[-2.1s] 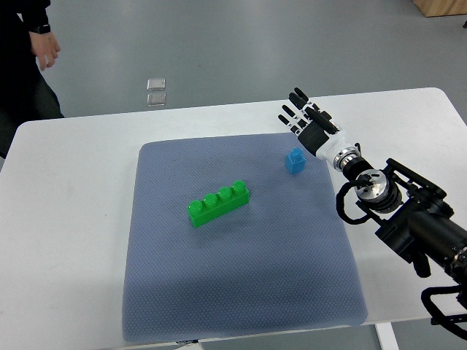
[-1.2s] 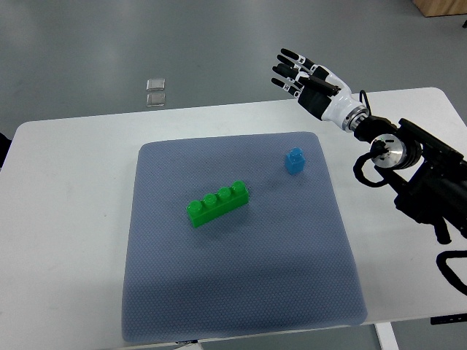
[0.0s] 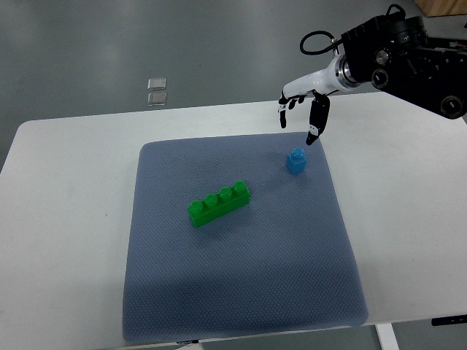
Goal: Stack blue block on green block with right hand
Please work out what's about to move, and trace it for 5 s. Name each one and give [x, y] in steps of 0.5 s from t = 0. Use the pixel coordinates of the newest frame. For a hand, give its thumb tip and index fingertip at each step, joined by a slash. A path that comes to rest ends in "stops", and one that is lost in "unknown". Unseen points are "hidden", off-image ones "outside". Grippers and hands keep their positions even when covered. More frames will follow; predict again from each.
small blue block: [296, 161] [296, 161] [296, 161] [296, 161] [296, 161] [294, 162] [296, 163] [287, 158] [249, 145] [205, 158] [217, 176]
right robot hand: [309, 143]/[283, 127] [311, 162]/[289, 145] [301, 171]/[281, 153] [294, 171]/[277, 157] [294, 168]/[279, 157] [296, 172]/[280, 161] [295, 172]/[281, 165] [283, 168]/[272, 161] [247, 155]/[232, 151] [203, 170]/[186, 163] [215, 187]/[200, 179]

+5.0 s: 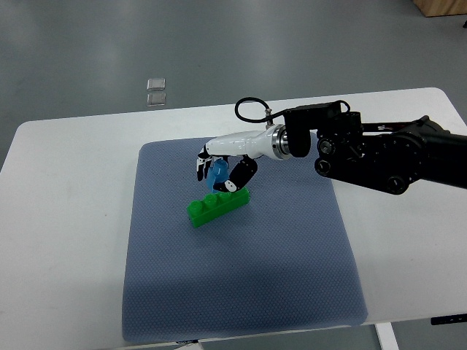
small blue block: [217, 176] [223, 177] [225, 182] [226, 185] [227, 187] [227, 188] stops
right robot hand: [215, 187]/[200, 179] [220, 187]/[206, 181] [223, 193]/[208, 185] [224, 196]/[209, 189] [225, 198]/[210, 191] [225, 200]/[211, 193] [225, 202]/[211, 194] [225, 203]/[210, 196] [227, 206]/[210, 195] [227, 199]/[202, 174] [228, 137]/[209, 106]

